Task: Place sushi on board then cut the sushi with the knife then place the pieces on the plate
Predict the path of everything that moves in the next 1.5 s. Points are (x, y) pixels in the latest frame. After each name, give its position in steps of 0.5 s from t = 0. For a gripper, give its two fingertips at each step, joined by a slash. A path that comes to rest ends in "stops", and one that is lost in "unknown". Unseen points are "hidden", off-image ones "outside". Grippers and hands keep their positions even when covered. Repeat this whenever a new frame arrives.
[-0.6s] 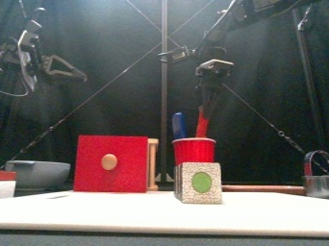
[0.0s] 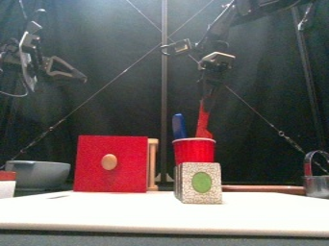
red plastic knife: (203, 135) (196, 86) (187, 69) (176, 70)
left gripper: (86, 78)/(85, 82) (87, 75)/(86, 79) (109, 62)/(108, 71) (135, 63)/(131, 76)
right gripper: (208, 111)/(203, 108) (214, 62)/(211, 59) (217, 52)/(216, 52) (211, 53)/(211, 56)

